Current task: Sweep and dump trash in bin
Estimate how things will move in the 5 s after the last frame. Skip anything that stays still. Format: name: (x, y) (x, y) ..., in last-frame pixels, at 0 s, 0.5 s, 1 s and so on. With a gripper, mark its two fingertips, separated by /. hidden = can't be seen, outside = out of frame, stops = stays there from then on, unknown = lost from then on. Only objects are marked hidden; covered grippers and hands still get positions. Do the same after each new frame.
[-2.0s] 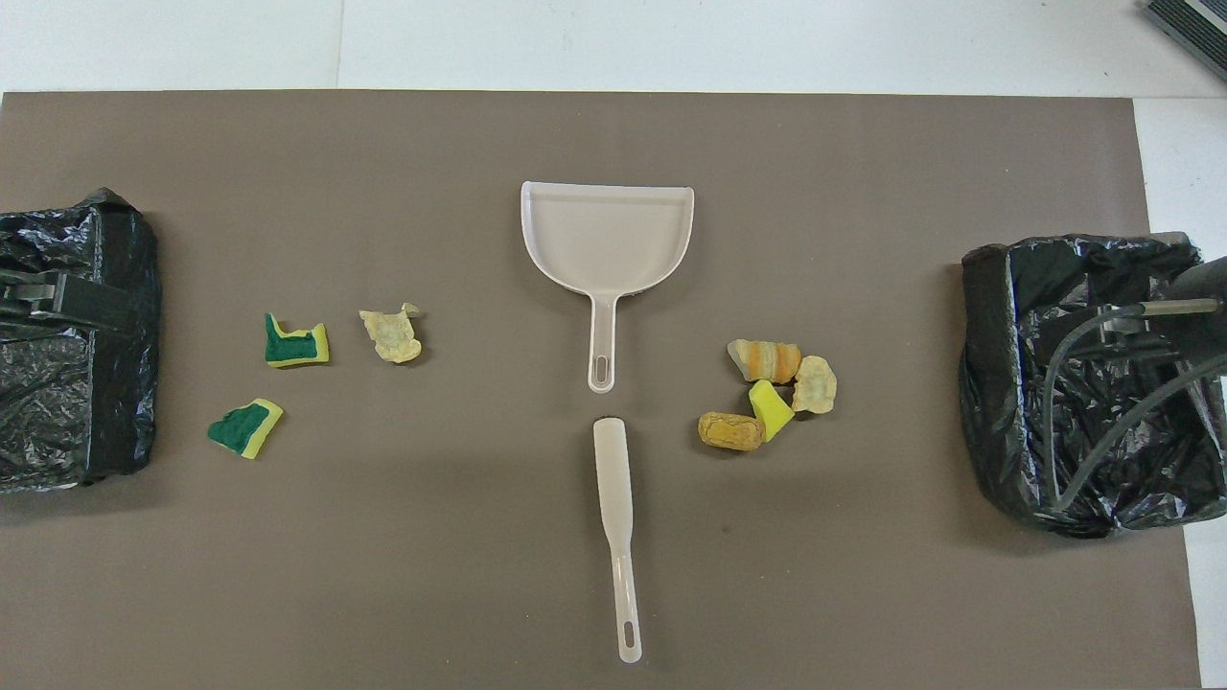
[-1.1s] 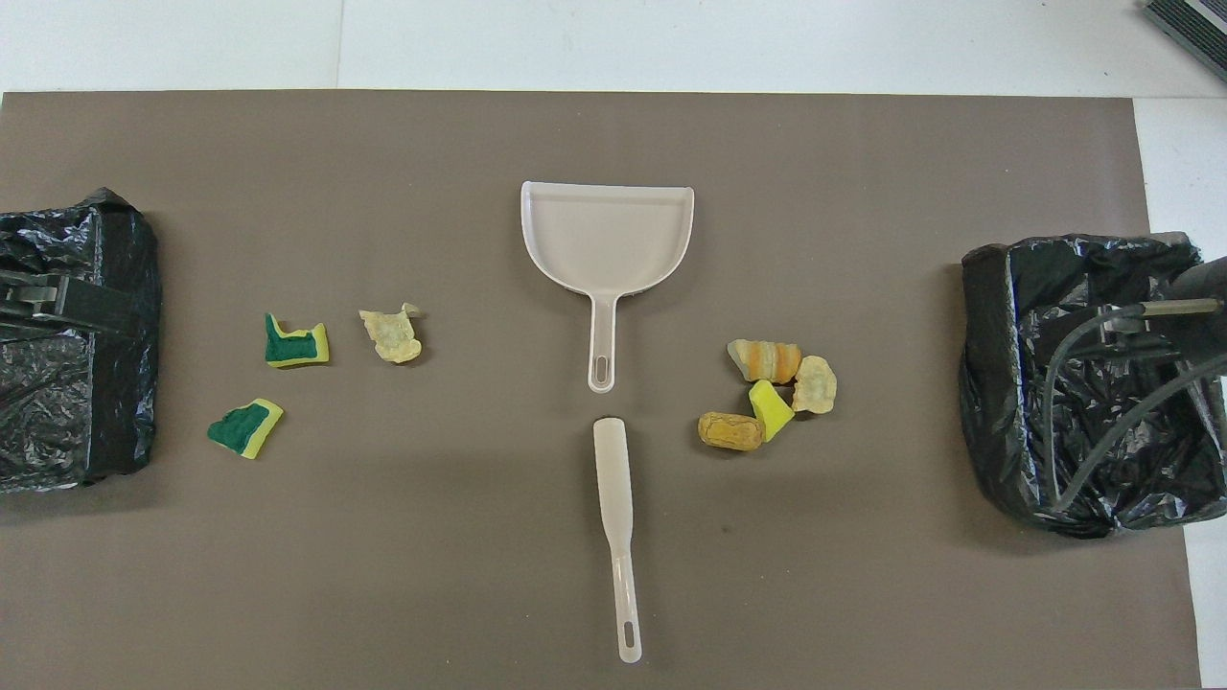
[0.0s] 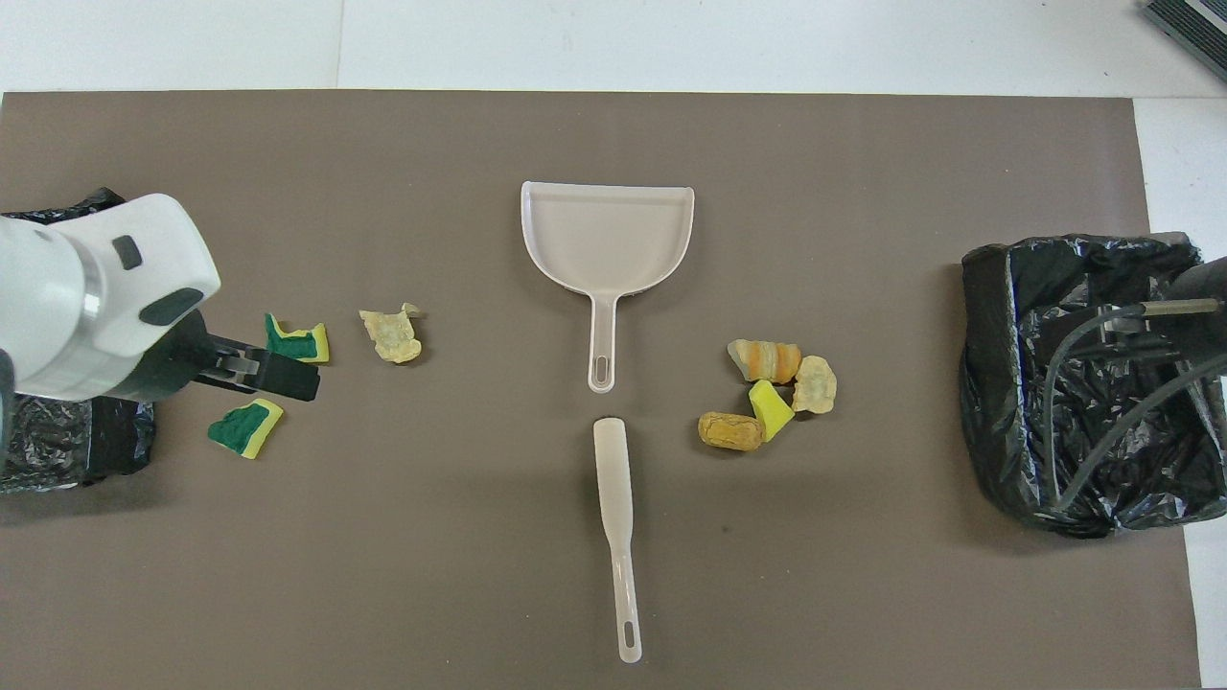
beige dustpan: (606, 264) (606, 264) (606, 264) (606, 264) (606, 264) (606, 264) (606, 264) (606, 264) (612, 259) (638, 243) (658, 266)
beige hand brush: (617, 533) (617, 533) (617, 533) (617, 533) (617, 533) (616, 533) (612, 533) (581, 525) (511, 492) (390, 425) (273, 405)
robot's left gripper: (310, 384)/(218, 366) (465, 468)/(380, 446) (578, 519)/(497, 501) (653, 559)/(579, 545) (643, 574)/(601, 568) (644, 583)/(603, 580) (626, 587)/(606, 588) (604, 585)/(583, 587) (534, 546)/(513, 550) (416, 465)/(395, 470) (286, 430)/(264, 437)
robot's right gripper: (1143, 350)/(1040, 350) (1144, 350)/(1041, 350) (1116, 329)/(1016, 331) (956, 292)/(872, 293) (818, 308)/(741, 296) (710, 304)/(635, 290) (636, 326)/(564, 320) (633, 345)/(576, 346) (622, 340)/(599, 340) (681, 325)/(656, 329) (771, 325)/(755, 345)

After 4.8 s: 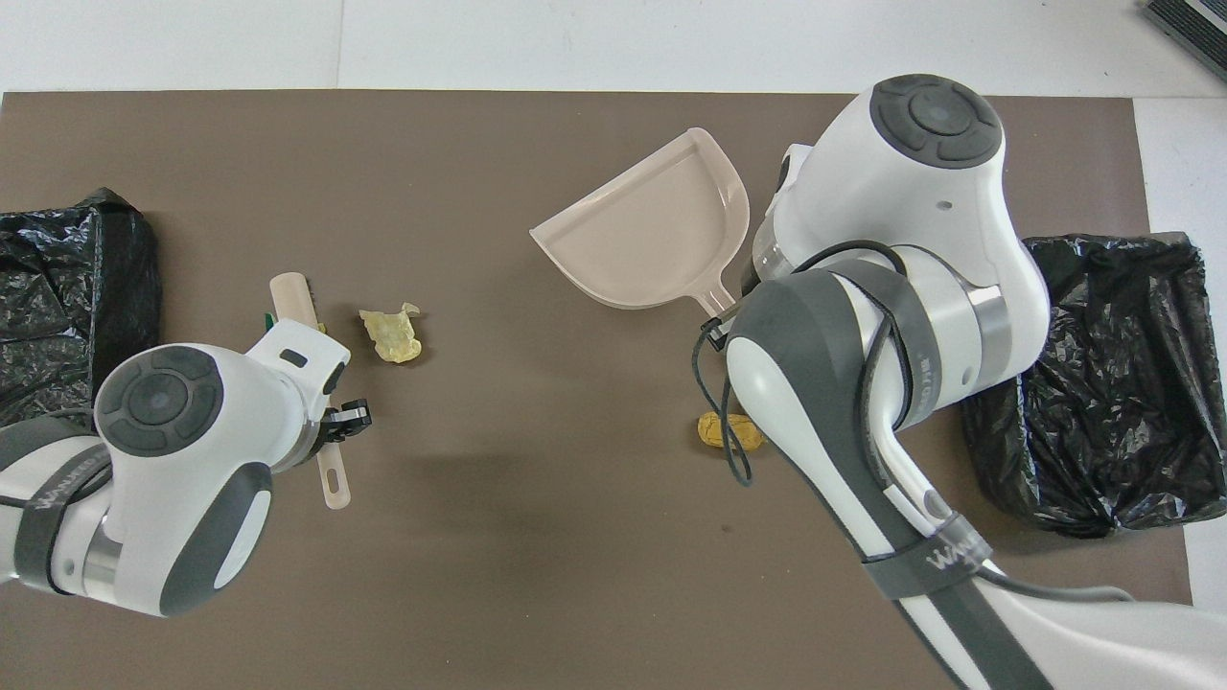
beige dustpan: (663, 240) (650, 300) (625, 334) (597, 363) stops
beige hand brush: (311, 385) (226, 431) (222, 437) (235, 434) (303, 388) (303, 351) (277, 338) (388, 347) (514, 402) (516, 398) (454, 362)
notched green and yellow sponge piece: (295, 343) (295, 343) (295, 343) (295, 343) (357, 312) (402, 290) (412, 286) (461, 287) (572, 329) (595, 343) (592, 343)
green and yellow sponge piece: hidden (245, 427) (249, 421) (254, 414) (331, 366) (348, 334) (329, 322) (416, 319) (540, 363) (546, 376) (468, 368)
ragged pale croissant piece: (391, 333) (391, 333) (391, 333) (391, 333) (410, 335) (445, 344) (456, 347) (458, 347) hidden (594, 402) (594, 402)
robot's left gripper: (338, 431)/(316, 438) (247, 459)/(224, 467) (209, 523)/(187, 534) (245, 491)/(223, 496) (304, 425)/(283, 426) (325, 395)/(303, 396) (282, 382)/(261, 384) (388, 386)/(368, 386) (520, 442)/(501, 441) (547, 455)/(526, 455) (471, 409)/(448, 414)
robot's right gripper: (747, 328)/(725, 342) (770, 319)/(764, 343) (701, 355)/(702, 380) (697, 364)/(696, 387) (682, 371)/(678, 394) (695, 376)/(691, 399) stops

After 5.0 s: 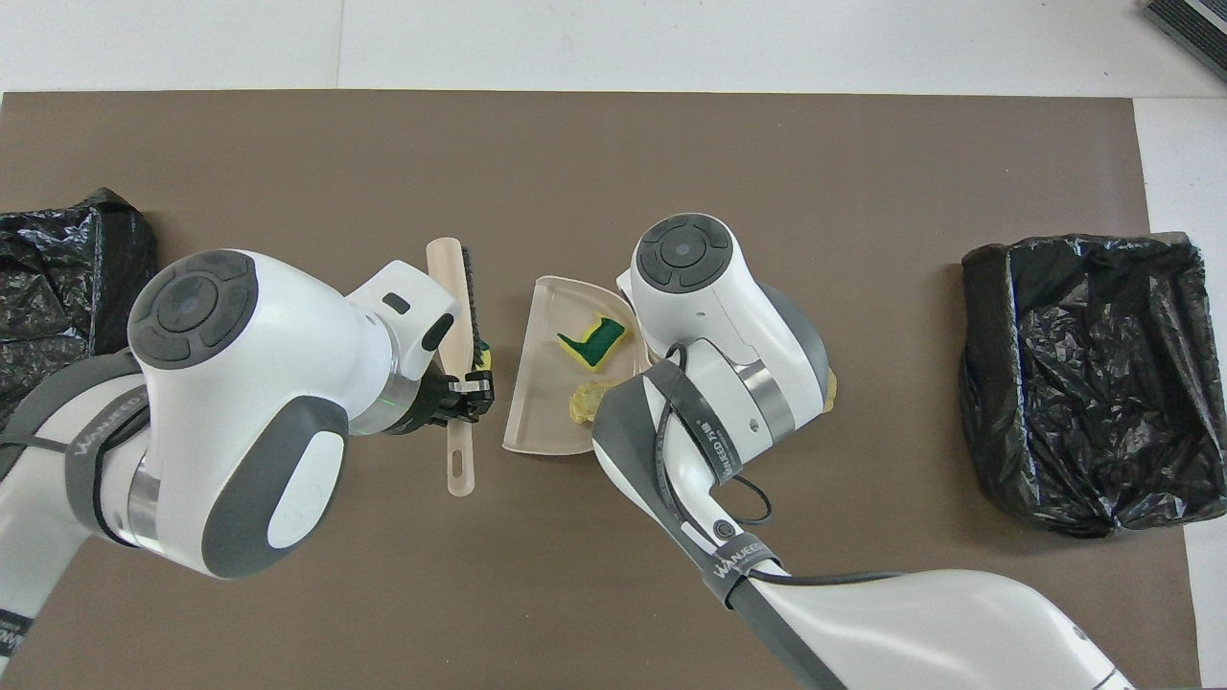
beige dustpan: (592, 370) (592, 370) (592, 370) (592, 370) (592, 370) (609, 356) (691, 313) (901, 287) (1135, 339) (1194, 381) (1214, 405)
beige hand brush: (454, 362) (420, 355) (400, 396) (461, 438) (499, 444) (461, 425) (433, 412) (487, 444) (571, 513) (577, 533) (573, 537)
notched green and yellow sponge piece: (592, 343) (592, 343) (592, 343) (594, 343) (594, 342) (610, 328) (693, 288) (897, 262) (1129, 308) (1194, 349) (1206, 372)
green and yellow sponge piece: (468, 368) (456, 382) (453, 387) (506, 392) (545, 399) (562, 387) (635, 346) (835, 322) (1077, 372) (1149, 412) (1146, 431)
ragged pale croissant piece: (594, 402) (594, 402) (594, 402) (594, 402) (598, 399) (613, 385) (691, 351) (899, 332) (1144, 379) (1207, 417) (1178, 435)
robot's left gripper: (471, 409)/(448, 414) (454, 401)/(432, 406) (406, 435)/(385, 441) (485, 482)/(466, 486) (533, 492)/(514, 495) (469, 465)/(449, 470) (444, 448)/(424, 453) (504, 479)/(484, 483) (592, 563)/(571, 565) (594, 583)/(574, 585) (600, 577)/(558, 581)
robot's right gripper: (698, 375)/(693, 398) (698, 375)/(693, 398) (698, 376)/(693, 399) (698, 376)/(693, 399) (698, 376)/(694, 399) (700, 375)/(695, 397) (793, 337)/(785, 361) (1044, 314)/(1036, 341) outside outside outside

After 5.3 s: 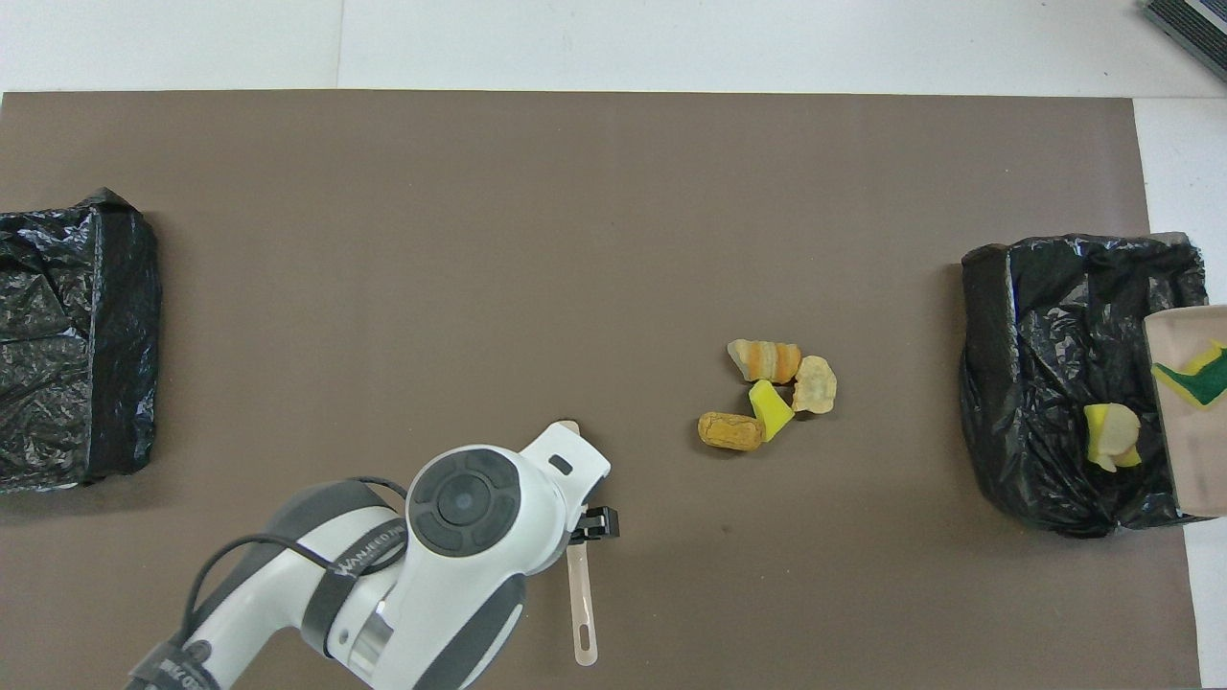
beige dustpan: (1212, 410) (1215, 410) (1206, 404) (1193, 391) (1066, 307) (821, 256) (635, 234) (579, 258) stops
notched green and yellow sponge piece: (1196, 378) (1198, 385) (1106, 376) (1093, 372) hidden hidden (1093, 372) stops
ragged pale croissant piece: (1118, 435) (1075, 426) (1074, 426) (1074, 426) (1074, 426) hidden (1074, 426) stops
robot's left gripper: (592, 530)/(518, 539) (469, 412)/(392, 418) (335, 345)/(254, 343) (223, 328)/(135, 328) (164, 315)/(61, 310) (166, 299)/(61, 293) (182, 298)/(78, 292) stops
robot's right gripper: outside outside outside outside (1225, 383)/(1200, 409) (850, 356)/(819, 362) (637, 324)/(612, 323) (587, 341)/(563, 340) (585, 338)/(536, 337) (622, 420)/(538, 421) (626, 570)/(549, 576)

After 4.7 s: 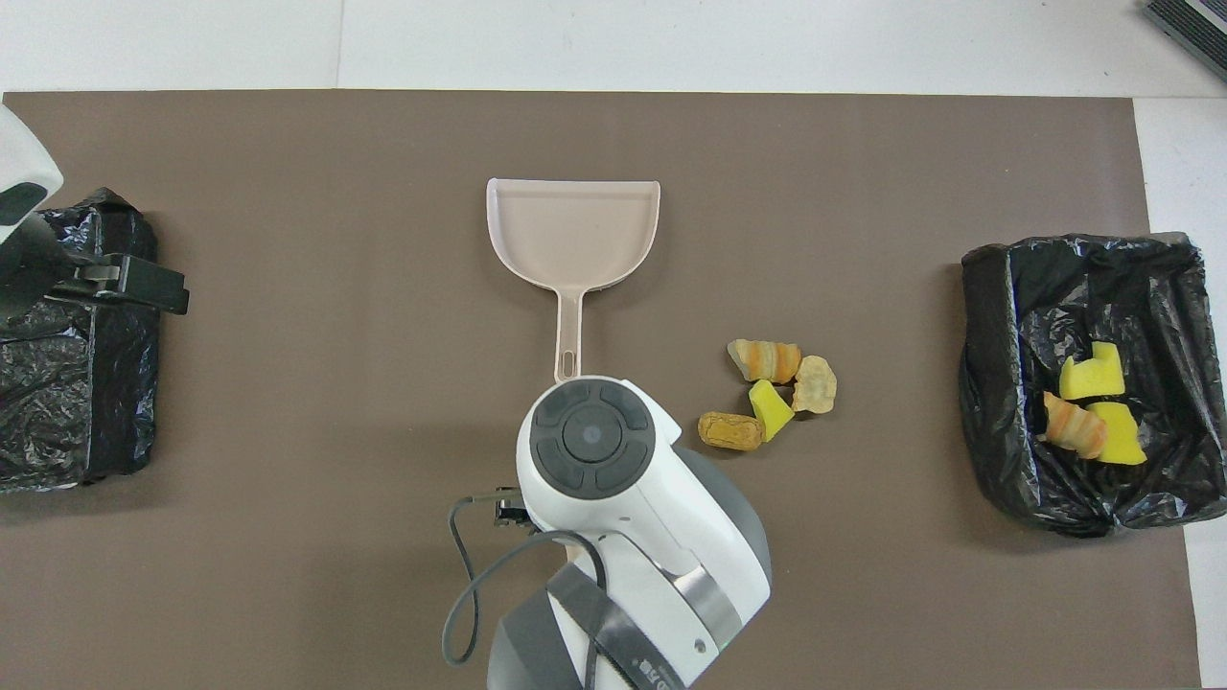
beige dustpan: (573, 261) (573, 261) (573, 261) (573, 261) (573, 261) (573, 261) (573, 261) (573, 259) (527, 259) (499, 300) (501, 366)
beige hand brush: (573, 537) (573, 537) (578, 534) (624, 520) (753, 479) (888, 434) (877, 437) (824, 448) (845, 464) (840, 492) (808, 515)
striped croissant piece: (765, 360) (765, 360) (765, 360) (765, 360) (765, 360) (765, 360) (765, 360) (741, 357) (730, 354) stops
yellow sponge wedge: (771, 408) (771, 408) (771, 408) (771, 408) (771, 408) (771, 408) (771, 408) (742, 426) (729, 430) stops
golden brown nugget: (730, 431) (730, 431) (730, 431) (730, 431) (730, 431) (730, 431) (730, 431) (716, 442) (705, 448) stops
small pale bread piece: (815, 385) (815, 385) (815, 385) (815, 385) (815, 385) (815, 385) (815, 385) (780, 394) (769, 395) stops
robot's left gripper: (176, 300)/(73, 295) (171, 299)/(66, 294) (179, 298)/(71, 290) (352, 298)/(260, 279) (498, 286)/(417, 277) (584, 311)/(511, 310) (607, 345)/(543, 343) (579, 352)/(555, 351) (505, 335)/(481, 328) (416, 372)/(399, 351) (370, 390)/(370, 364)
robot's right gripper: (615, 507)/(532, 511) (627, 591)/(554, 598) (606, 602)/(572, 607) (608, 598)/(587, 600) (762, 557)/(738, 556) (917, 494)/(893, 496) (897, 495)/(876, 497) (842, 509)/(821, 511) (864, 505)/(842, 507) (869, 573)/(847, 576) (834, 587)/(813, 589)

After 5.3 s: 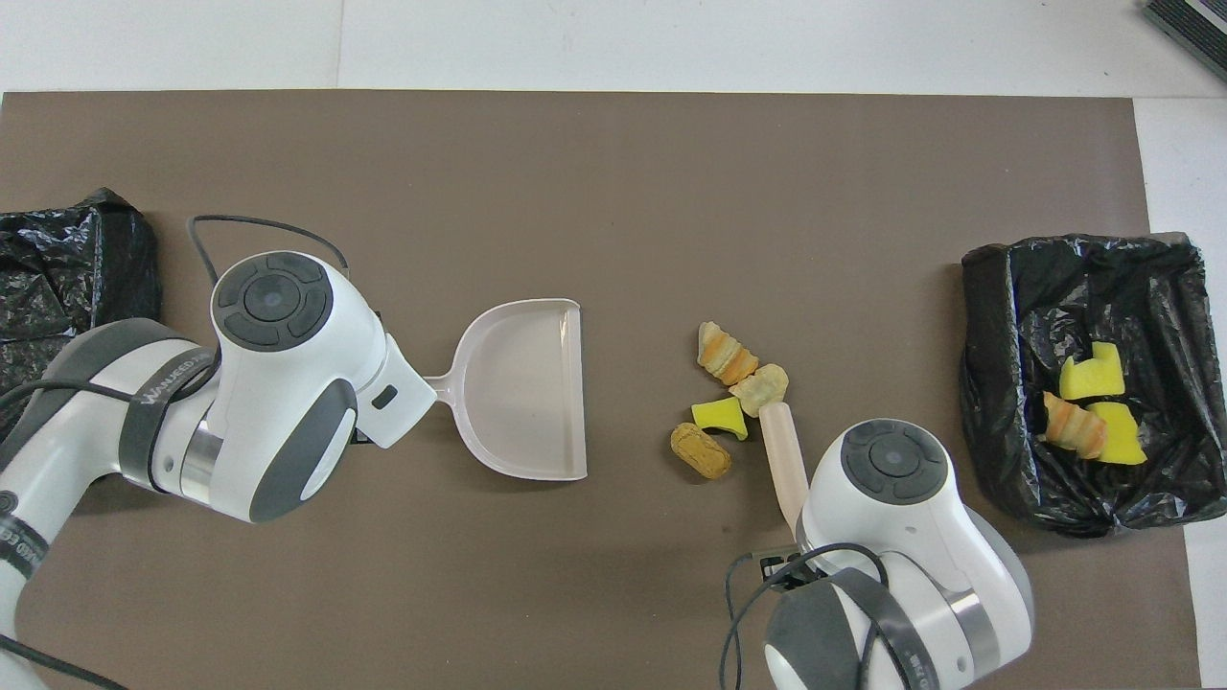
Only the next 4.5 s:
beige dustpan: (504, 389) (555, 397) (577, 400) (581, 398) (582, 383) (583, 378) (581, 381) (572, 380) (524, 349) (432, 319)
beige hand brush: (796, 517) (732, 509) (662, 494) (737, 441) (780, 406) (728, 419) (696, 442) (702, 461) (710, 476) (650, 498)
striped croissant piece: (725, 353) (717, 330) (717, 330) (717, 330) (715, 330) (663, 330) (626, 343) (595, 353) (547, 323) (460, 293)
yellow sponge wedge: (721, 416) (678, 393) (627, 364) (622, 355) (612, 338) (610, 333) (585, 348) (549, 359) (498, 330) (408, 299)
golden brown nugget: (700, 450) (680, 448) (602, 432) (577, 417) (577, 406) (577, 402) (576, 406) (567, 405) (515, 375) (420, 347)
small pale bread piece: (759, 389) (744, 380) (744, 380) (744, 380) (742, 380) (680, 395) (636, 415) (599, 432) (549, 410) (452, 386)
robot's left gripper: (381, 401)/(381, 375) (438, 421)/(436, 397) (464, 428)/(461, 404) (464, 428)/(461, 404) (466, 429)/(459, 405) (468, 431)/(460, 408) (465, 428)/(459, 405) (461, 426)/(456, 403) (391, 385)/(387, 360) (263, 351)/(261, 324)
robot's right gripper: (823, 584)/(802, 586) (746, 578)/(726, 579) (661, 569)/(641, 568) (771, 510)/(750, 514) (844, 444)/(825, 451) (751, 482)/(733, 489) (687, 517)/(668, 523) (733, 536)/(710, 539) (745, 554)/(721, 554) (648, 585)/(625, 585)

